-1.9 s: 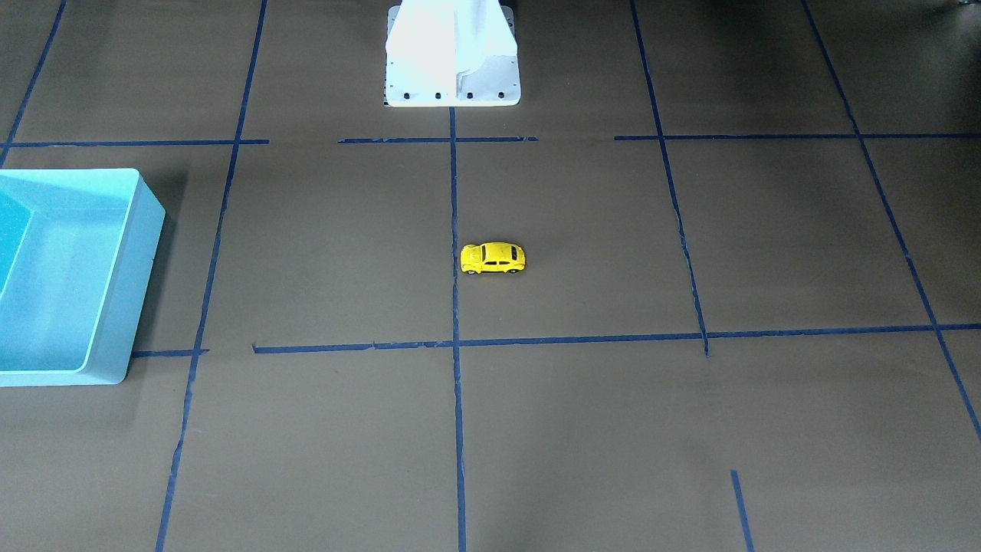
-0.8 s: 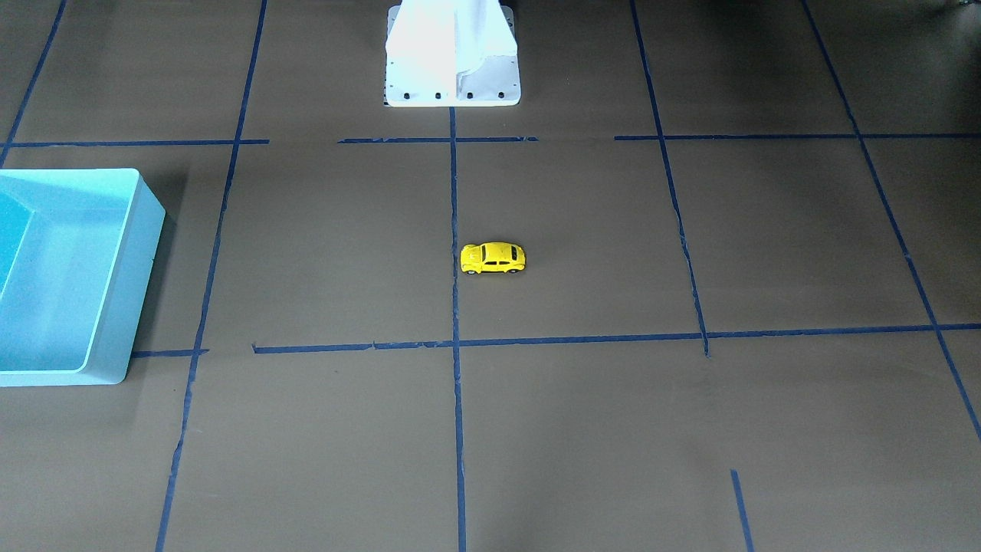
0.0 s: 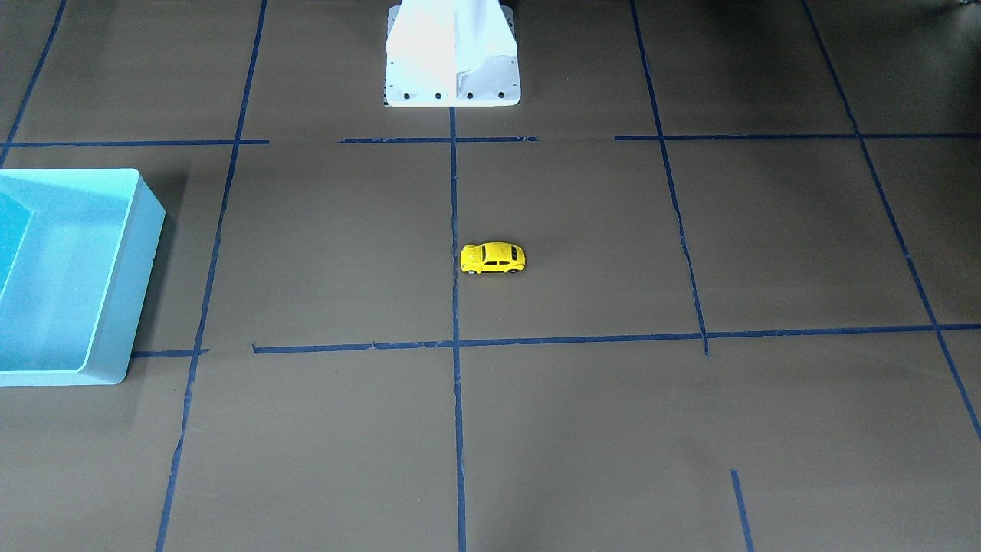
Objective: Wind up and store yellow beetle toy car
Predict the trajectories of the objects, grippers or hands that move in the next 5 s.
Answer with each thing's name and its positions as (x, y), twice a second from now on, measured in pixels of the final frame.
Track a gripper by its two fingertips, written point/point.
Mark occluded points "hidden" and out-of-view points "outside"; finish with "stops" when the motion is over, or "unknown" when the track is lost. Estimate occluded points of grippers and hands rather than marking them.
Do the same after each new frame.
robot's left gripper: outside outside (933, 261)/(867, 233) (798, 279)/(740, 238) (703, 269)/(656, 221) (606, 241)/(569, 190) (529, 242)/(507, 188) (495, 255)/(487, 204) (485, 254)/(479, 205) (481, 267)/(475, 219) (474, 273)/(470, 227)

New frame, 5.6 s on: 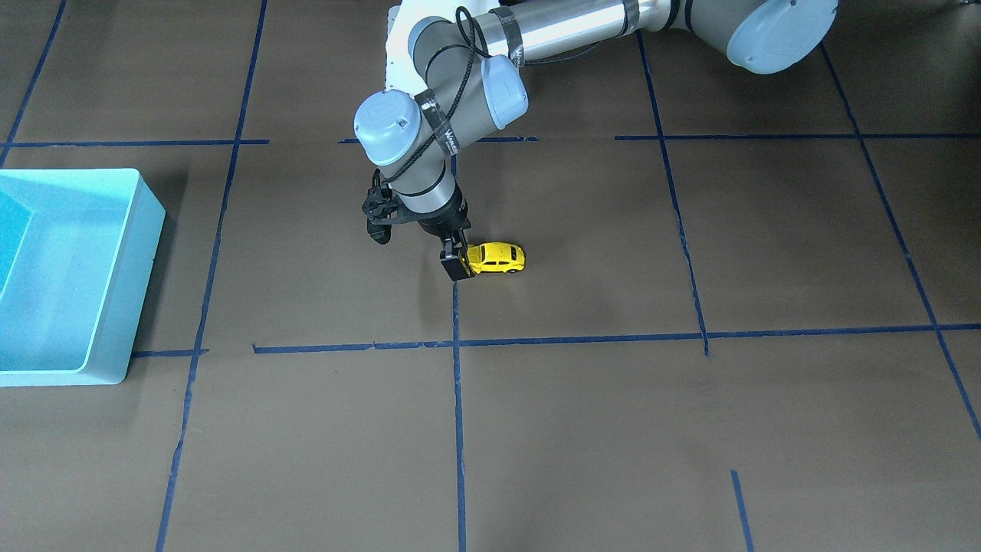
yellow beetle toy car: (492, 258) (492, 258) (492, 258) (492, 258) (492, 258) (490, 258) (488, 258) (470, 249) (450, 240) (438, 233) (457, 233)
robot's left gripper: (468, 275)/(466, 230) (472, 284)/(469, 239) (473, 284)/(471, 239) (476, 283)/(473, 241) (476, 282)/(476, 244) (475, 276)/(475, 251) (469, 273)/(471, 248) (445, 261)/(450, 236) (417, 246)/(424, 223) (413, 242)/(419, 219) (428, 245)/(435, 221)

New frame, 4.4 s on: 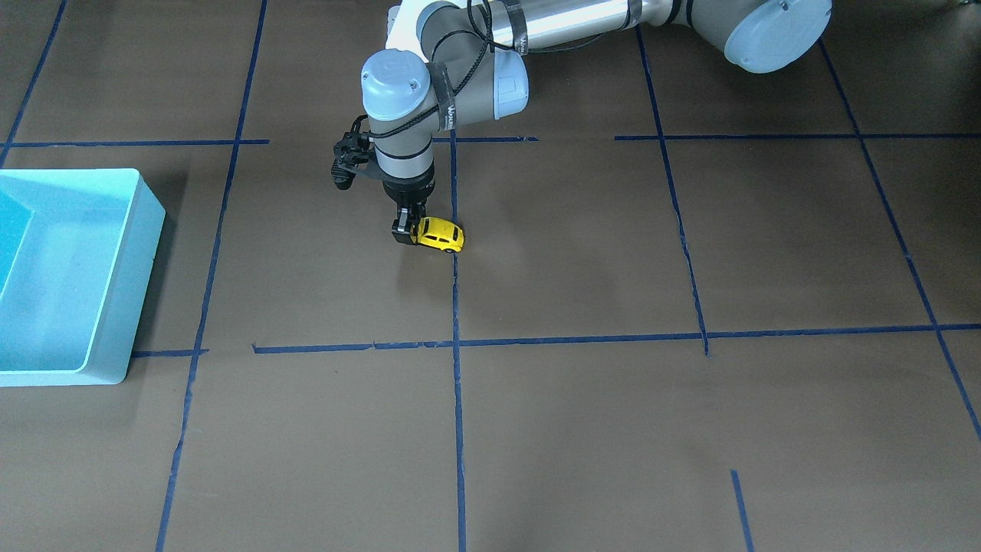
yellow beetle toy car: (434, 233) (454, 233) (475, 233) (498, 233) (520, 232) (541, 230) (414, 222) (291, 214) (228, 211) (198, 210) (198, 210)
robot's left gripper: (412, 242)/(419, 219) (423, 245)/(430, 221) (454, 243)/(460, 220) (477, 245)/(482, 222) (501, 242)/(504, 219) (523, 243)/(526, 219) (552, 258)/(555, 216) (595, 244)/(597, 203) (635, 230)/(637, 190) (731, 221)/(719, 179) (880, 217)/(830, 178)

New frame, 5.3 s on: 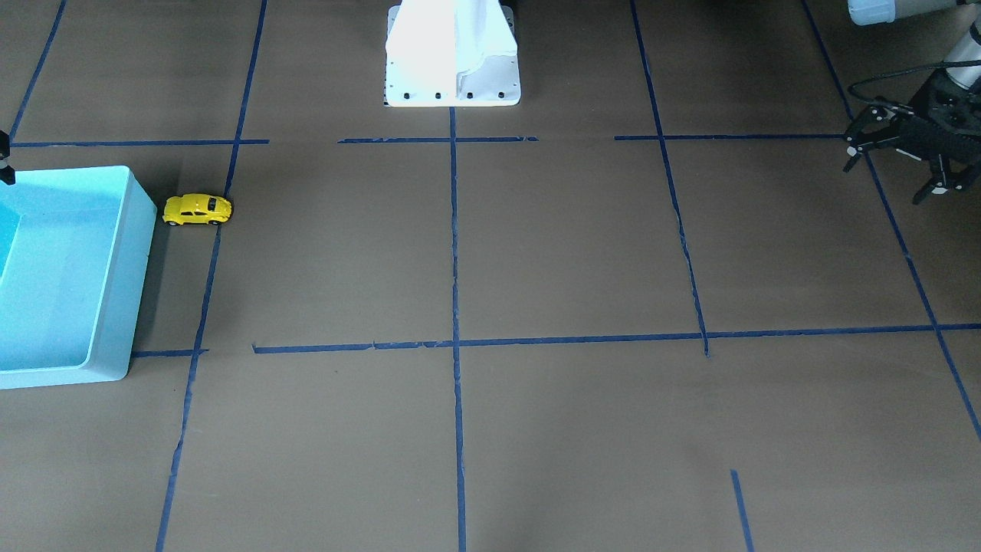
yellow beetle toy car: (198, 210) (198, 210) (198, 210) (198, 210) (198, 210) (198, 210) (198, 210) (198, 210) (199, 208) (201, 204) (200, 181)
robot's left gripper: (918, 201)/(855, 172) outside/(937, 174) outside/(974, 167) outside outside outside outside outside stops
robot's right gripper: (14, 177)/outside (86, 157)/(20, 200) (200, 133)/(160, 182) (223, 134)/(200, 182) (197, 147)/(182, 192) (192, 157)/(183, 201) (197, 167)/(191, 210) (199, 176)/(193, 219) (199, 180)/(194, 221) (201, 191)/(199, 212) (205, 174)/(202, 195)

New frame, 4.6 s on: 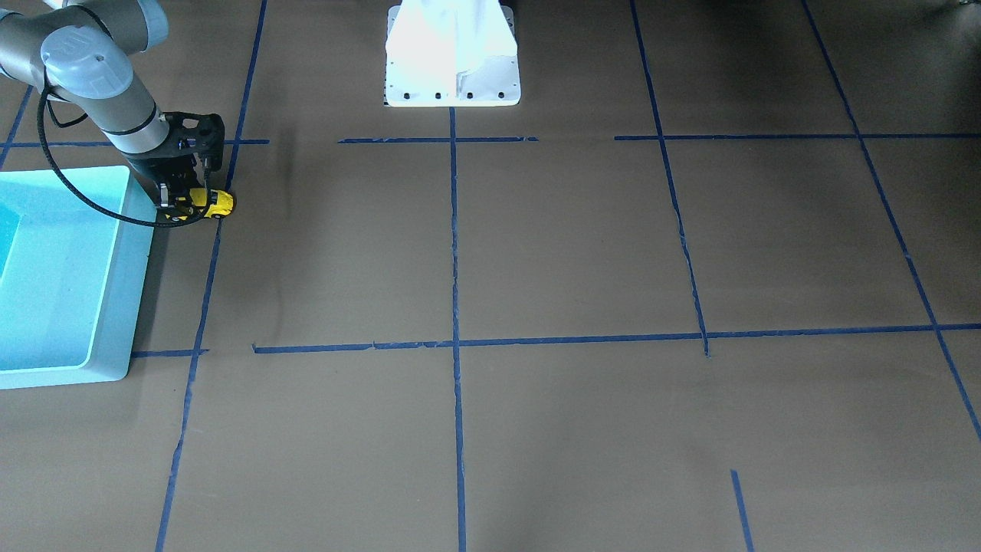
yellow beetle toy car: (201, 204) (200, 177) (139, 174) (45, 185) (21, 221) (46, 244) (62, 259) (68, 269) stops
robot's right gripper: (202, 191)/(200, 212) (204, 168)/(201, 190) (159, 152)/(153, 177) (45, 170)/(40, 196) (19, 201)/(13, 227) (55, 237)/(49, 261) (63, 245)/(58, 269) (66, 250)/(59, 280) (52, 238)/(38, 289) outside outside

